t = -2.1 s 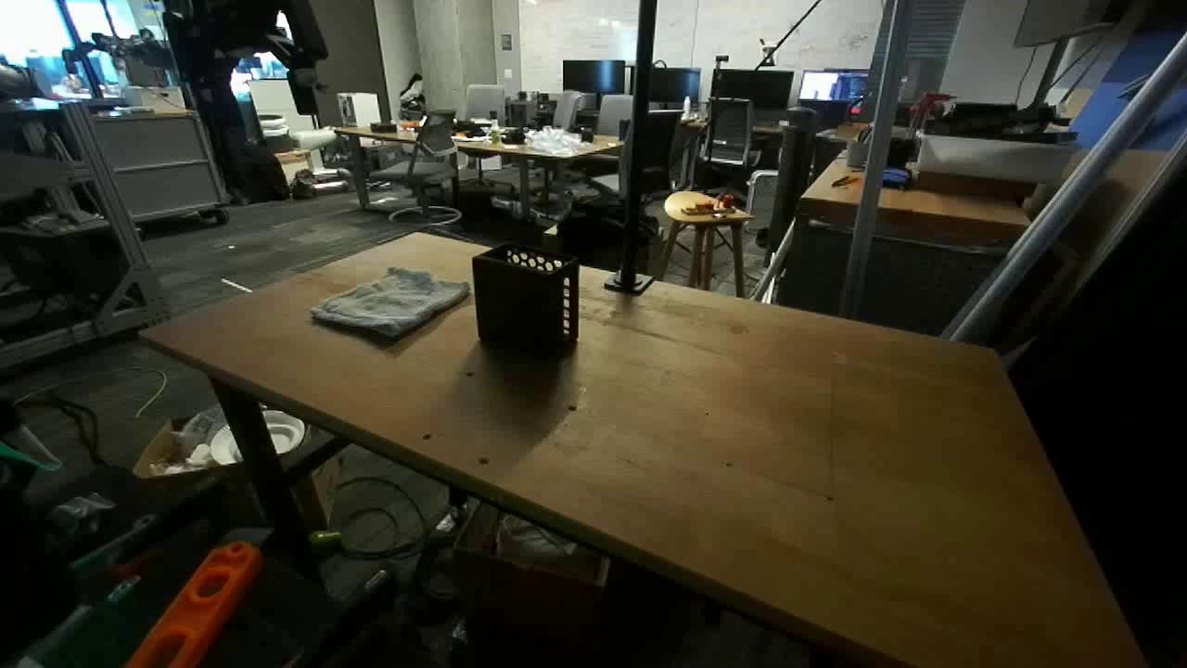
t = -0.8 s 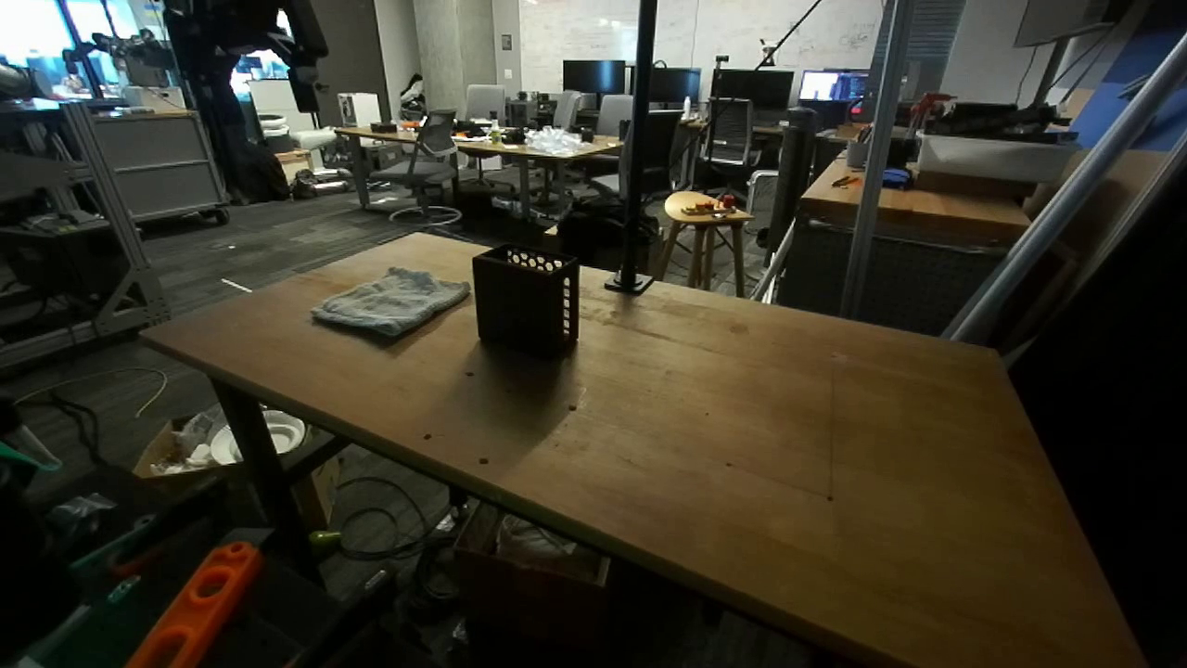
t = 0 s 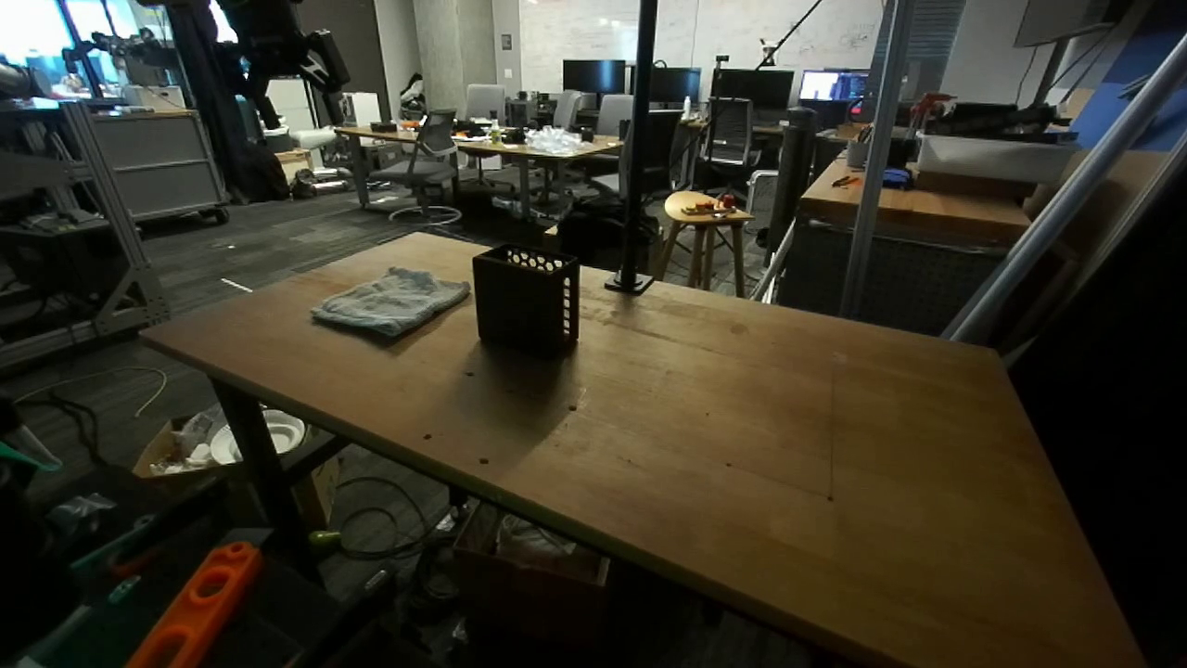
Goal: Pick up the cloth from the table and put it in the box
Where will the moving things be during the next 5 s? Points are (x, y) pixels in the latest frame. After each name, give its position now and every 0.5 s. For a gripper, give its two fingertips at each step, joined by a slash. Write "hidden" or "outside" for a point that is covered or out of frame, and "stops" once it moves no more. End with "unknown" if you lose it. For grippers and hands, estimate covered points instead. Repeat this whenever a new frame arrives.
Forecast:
light blue cloth: (391, 302) (391, 302) (391, 302) (391, 302) (391, 302) (389, 303) (378, 304) (360, 303) (392, 269) (438, 227) (473, 223)
gripper: (338, 124)/(278, 129) (377, 136)/(323, 143) (414, 189)/(364, 192) (418, 242)/(369, 241) (417, 271)/(367, 273) (426, 298)/(376, 301) (400, 304)/(363, 304) (367, 290)/(359, 290) (372, 251)/(366, 251) (433, 200)/(427, 200) (499, 168)/(493, 169)

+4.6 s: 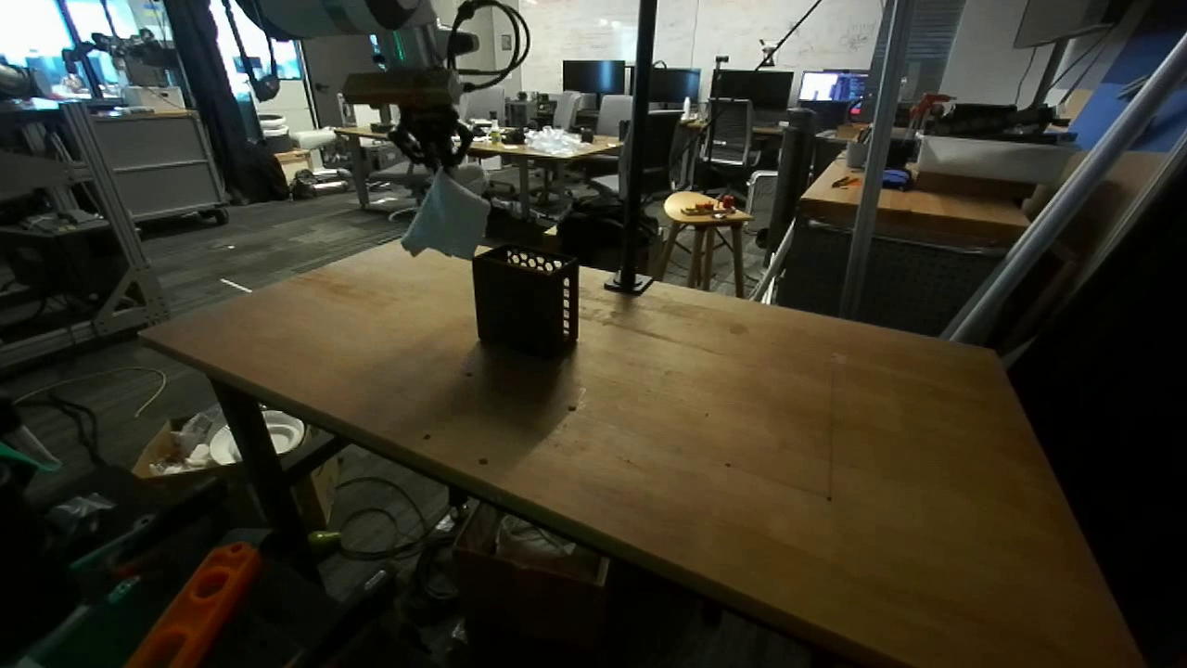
light blue cloth: (447, 219) (479, 224) (512, 228) (520, 249) (512, 267) (494, 264) (474, 260) stops
black perforated box: (527, 299) (527, 299) (527, 299) (527, 299) (527, 299) (508, 296) (482, 293) stops
gripper: (451, 191)/(444, 191) (504, 170)/(498, 171) (524, 203)/(518, 204) (540, 228)/(534, 228) (527, 267)/(521, 266) (502, 282)/(497, 281) (476, 291)/(470, 290) (480, 282)/(472, 280) (504, 228)/(465, 227) (489, 220)/(476, 220) (476, 226)/(475, 226)

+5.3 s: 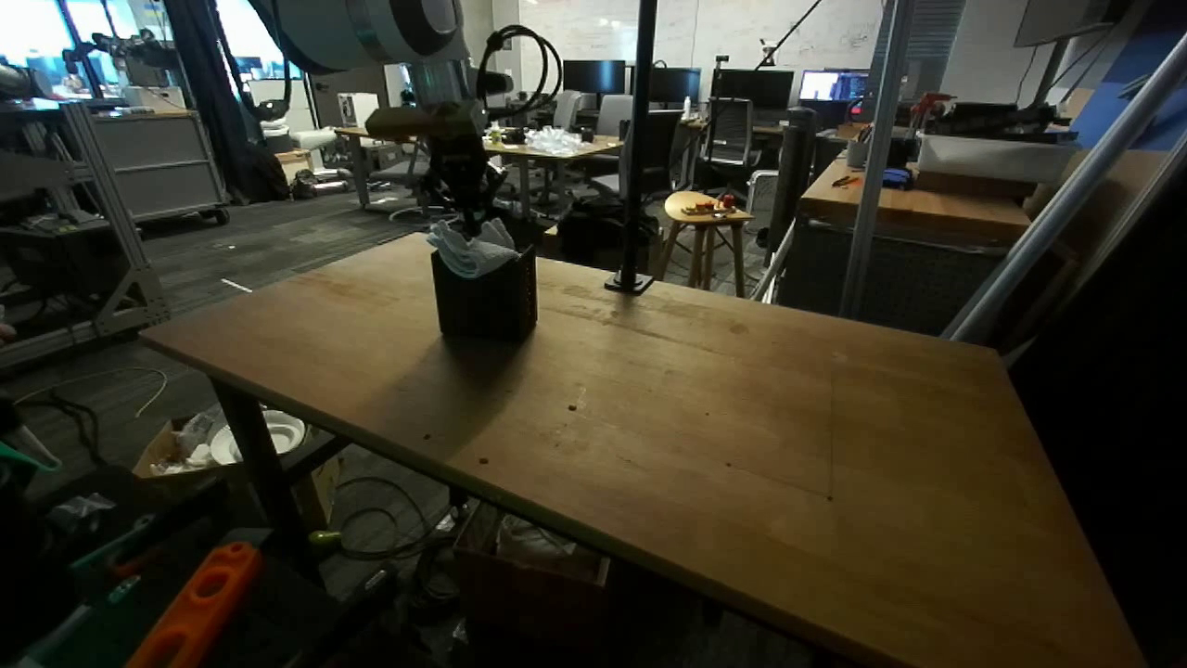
gripper: (477, 237)/(477, 237) (497, 257)/(496, 257) (489, 289)/(488, 289) (473, 292)/(473, 292) (472, 287)/(471, 287) (481, 234)/(481, 234) (479, 189)/(479, 189) (445, 211)/(445, 211) (416, 240)/(415, 239) (425, 240)/(418, 235) (446, 232)/(431, 219)

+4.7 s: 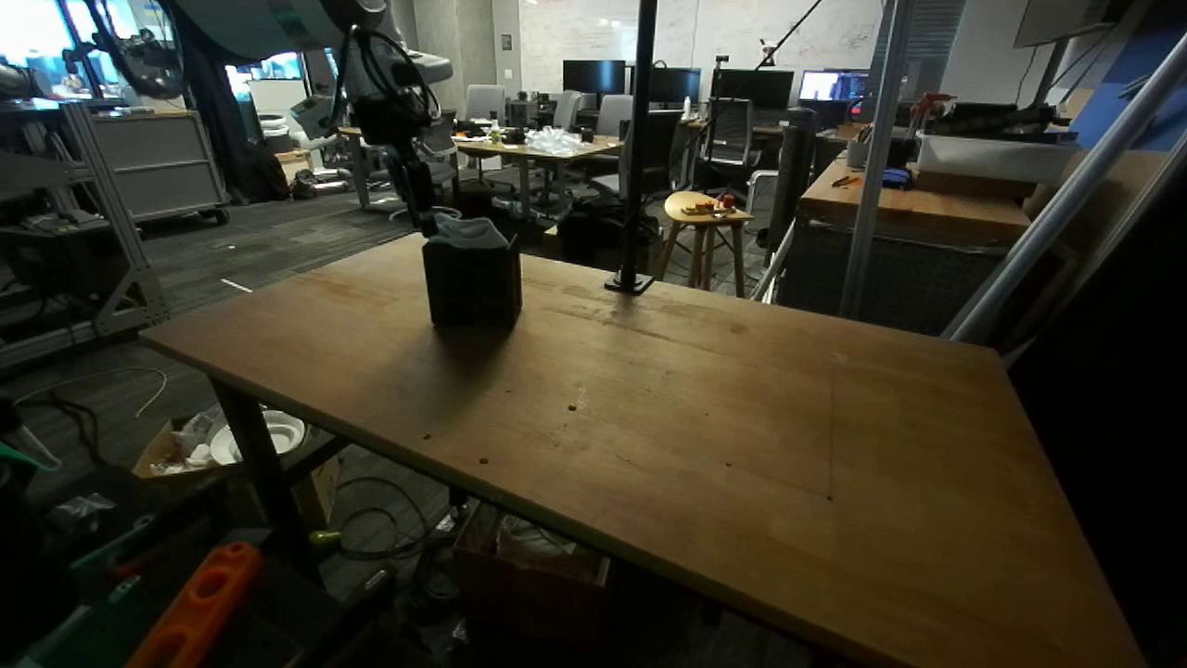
light blue cloth: (467, 247) (467, 247) (467, 247) (467, 247) (468, 245) (467, 239) (462, 231) (459, 228) (457, 226) (447, 226) (442, 229)
gripper: (432, 237)/(422, 229) (458, 230)/(441, 215) (490, 230)/(472, 211) (493, 243)/(475, 223) (490, 247)/(477, 232) (482, 238)/(479, 236) (459, 219)/(457, 218) (456, 226)/(454, 226) (462, 210)/(460, 210) (434, 217)/(431, 217) (425, 227)/(422, 227)

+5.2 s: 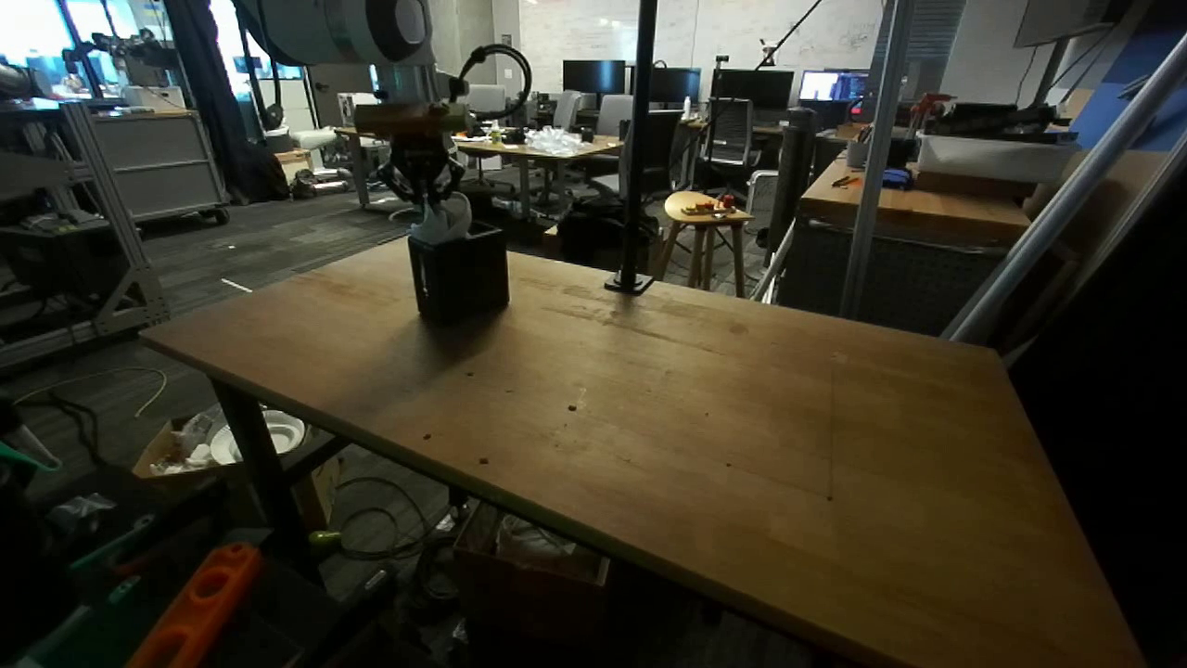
light blue cloth: (443, 230) (447, 234) (441, 238) (428, 241) (411, 241) stops
black perforated box: (458, 271) (458, 271) (451, 270) (437, 268) (418, 265) stops
gripper: (433, 228)/(431, 228) (451, 233)/(448, 234) (441, 251)/(438, 252) (415, 254)/(413, 254) (394, 245)/(391, 244) (397, 244)/(376, 242) (416, 241)/(376, 237) (432, 212)/(377, 210) (427, 207)/(382, 206) (428, 205)/(414, 205) (414, 209)/(414, 209)

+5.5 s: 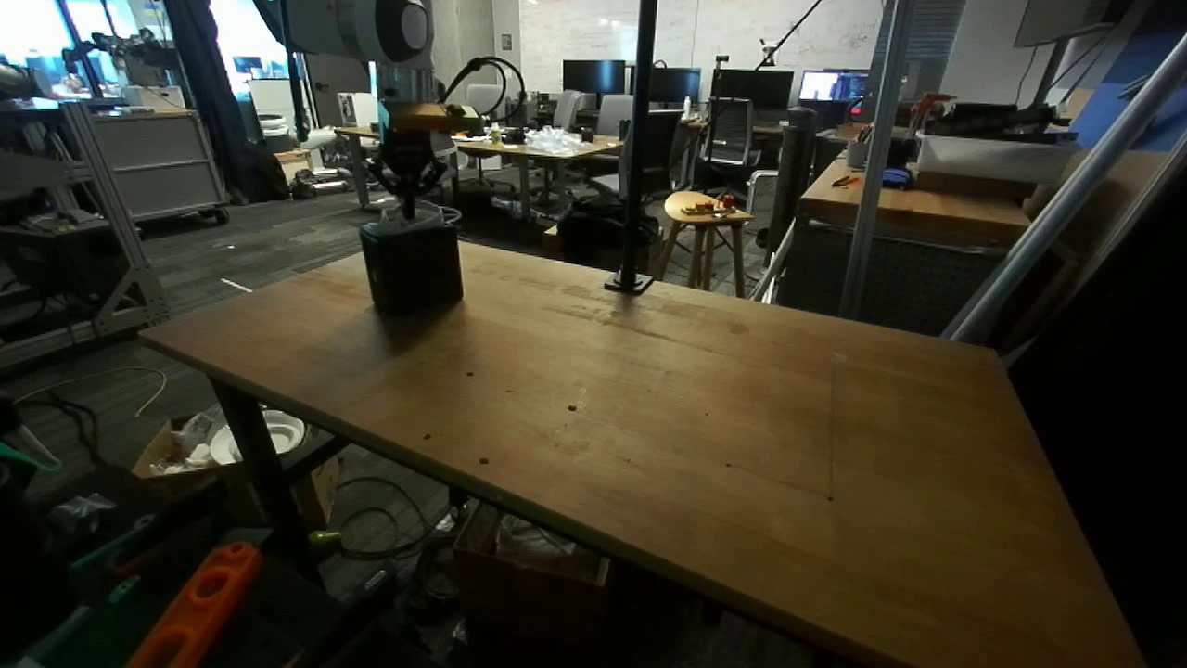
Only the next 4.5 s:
light blue cloth: (406, 238) (406, 246) (408, 254) (405, 261) stops
gripper: (411, 220)/(410, 220) (411, 243)/(411, 243) (406, 259)/(406, 259) (402, 272)/(402, 272) (395, 289)/(394, 289) (389, 290)/(389, 289) (390, 282)/(389, 282) (401, 258)/(390, 258) (397, 252)/(395, 252) (408, 241)/(407, 241)

